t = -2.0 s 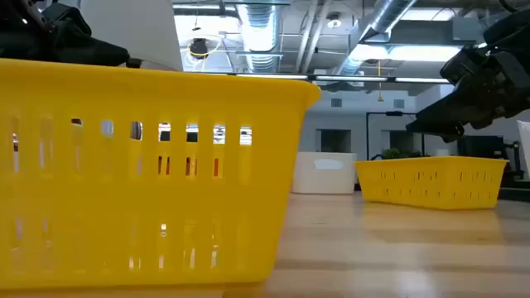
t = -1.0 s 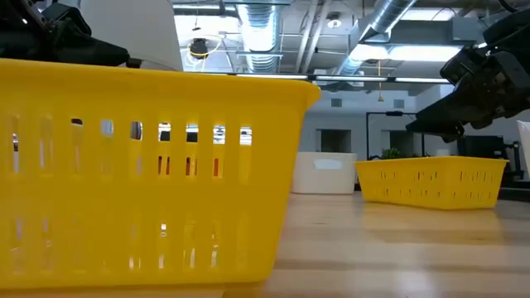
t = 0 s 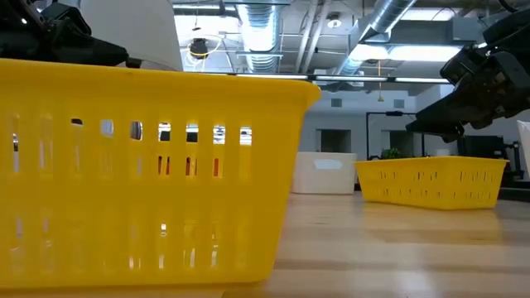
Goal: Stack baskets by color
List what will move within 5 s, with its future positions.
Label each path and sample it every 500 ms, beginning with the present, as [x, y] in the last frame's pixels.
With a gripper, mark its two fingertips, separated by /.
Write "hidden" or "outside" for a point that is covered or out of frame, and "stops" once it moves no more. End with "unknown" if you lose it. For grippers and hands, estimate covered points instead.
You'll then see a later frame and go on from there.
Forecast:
robot's left gripper: [125, 55]/[125, 54] [127, 57]/[126, 55] [137, 64]/[137, 62] [136, 24]/[133, 14] outside outside outside [90, 53]/[100, 47] [109, 79]/[128, 71] [108, 99]/[132, 95] [114, 124]/[140, 123]
robot's right gripper: [419, 119]/[409, 130] [419, 119]/[409, 130] [412, 119]/[406, 129] [402, 83]/[400, 107] [398, 66]/[397, 93] outside/[396, 24] [385, 29]/[393, 50] [364, 85]/[377, 98] [385, 97]/[401, 108] [406, 88]/[422, 100] [414, 85]/[429, 97]

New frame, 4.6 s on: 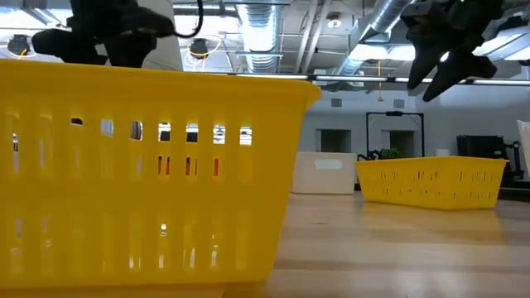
white plastic basket with handle slots: [87, 170] [87, 170] [87, 170] [98, 154] [156, 73] [241, 89] [285, 115] [285, 129] [280, 134] [276, 138] [274, 144]
white plastic basket with handle slots: [320, 173] [320, 173] [320, 173] [320, 173] [320, 173] [320, 173] [320, 173] [303, 173] [292, 173] [285, 173] [283, 173]
robot's left gripper: [107, 106]/[131, 103] [115, 126]/[142, 125] [89, 176]/[118, 174] [94, 184]/[94, 183] [216, 62]/[216, 62] [291, 68]/[291, 68] [332, 104]/[332, 104] [325, 130]/[325, 130] [317, 133]/[317, 133] [313, 135]/[313, 135] [308, 138]/[308, 138]
robot's right gripper: [407, 87]/[423, 99] [415, 84]/[429, 97] [415, 84]/[430, 97] [416, 84]/[429, 97] [418, 72]/[430, 87] [416, 60]/[430, 76] [413, 64]/[428, 79] stops

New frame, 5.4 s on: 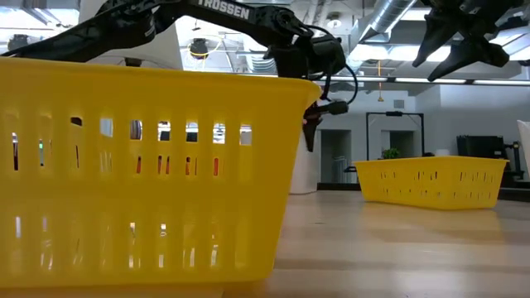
white plastic basket with handle slots: [273, 149] [280, 151] [296, 146] [301, 162] stops
white plastic basket with handle slots: [282, 173] [291, 172] [303, 166] [302, 171] stops
white plastic basket with handle slots: [528, 172] [528, 172] [528, 172] [528, 172] [528, 172] hidden hidden hidden hidden [502, 180] [426, 171]
robot's left gripper: [309, 155]/[309, 155] [309, 156]/[313, 155] [306, 144]/[332, 136] [310, 133]/[335, 121] [327, 30]/outside outside outside outside outside outside outside
robot's right gripper: [412, 64]/[427, 78] [412, 64]/[427, 78] [412, 64]/[427, 78] [412, 64]/[427, 78] [439, 52]/[452, 73] outside outside outside outside outside [356, 159]/[383, 163]

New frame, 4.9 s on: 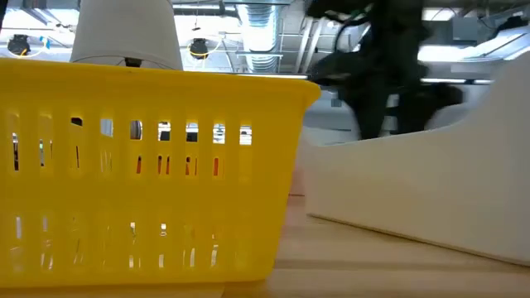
white plastic basket with handle slots: [439, 172] [377, 168] [363, 168] stops
robot's left gripper: outside outside outside [281, 32]/[281, 21] [286, 89]/[305, 85] [285, 126]/[286, 124] [277, 143]/[276, 145] [274, 146]/[274, 148] [281, 146]/[281, 146] [298, 137]/[299, 137] [294, 78]/[301, 68]
robot's right gripper: [380, 160]/[408, 163] [322, 155]/[342, 160] [338, 84]/[353, 93] [395, 4]/[406, 20] [420, 4]/[431, 19] [428, 2]/[438, 16] stops

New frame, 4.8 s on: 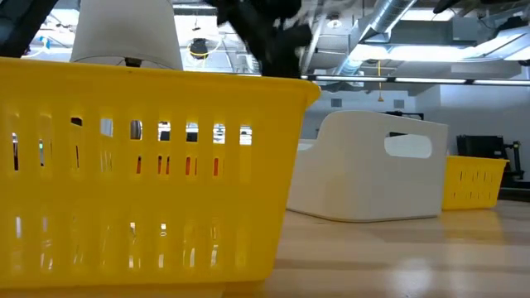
white plastic basket with handle slots: [361, 168] [361, 168] [361, 168] [361, 168] [368, 165] [393, 149] [351, 62] [297, 78] [285, 114] [288, 131] [287, 132]
yellow slotted plastic basket: [431, 182] [431, 182] [431, 182] [431, 182] [436, 182] [461, 183] stops
robot's left gripper: [305, 103]/[308, 100] [274, 78]/[291, 65] [284, 71]/[310, 56] [280, 133]/[312, 121] [281, 195]/[312, 187] [309, 174]/[309, 174] [303, 87]/[303, 87] [271, 94]/[271, 94] [261, 110]/[261, 110] [265, 128]/[265, 128] [261, 130]/[261, 130]
robot's right gripper: outside/[439, 14] [429, 1]/[438, 15] [428, 1]/[438, 15] [441, 0]/[447, 15] [444, 2]/[448, 16] [444, 2]/[447, 16] outside/[454, 11] [437, 6]/[443, 18] [424, 17]/[433, 28] stops

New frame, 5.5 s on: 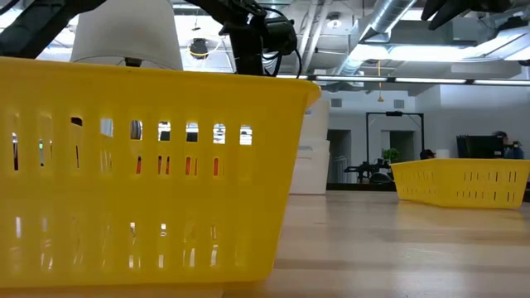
white plastic basket with handle slots: [291, 164] [293, 164] [294, 164] [296, 164] [297, 164] [300, 164] stops
white plastic basket with handle slots: [291, 172] [293, 172] [294, 172] [296, 172] [297, 172] [300, 173] stops
white plastic basket with handle slots: [287, 132] [290, 137] [291, 139] [291, 136] [291, 132] [296, 140] [301, 148] [304, 153] stops
robot's left gripper: [262, 130]/[262, 130] [262, 130]/[267, 129] [262, 131]/[275, 127] [271, 131]/[272, 131] [269, 131]/[270, 131] [277, 139]/[277, 139] [276, 139]/[290, 134] [238, 123]/[256, 121] [186, 134]/[200, 143] [172, 150]/[186, 158] [179, 155]/[193, 162]

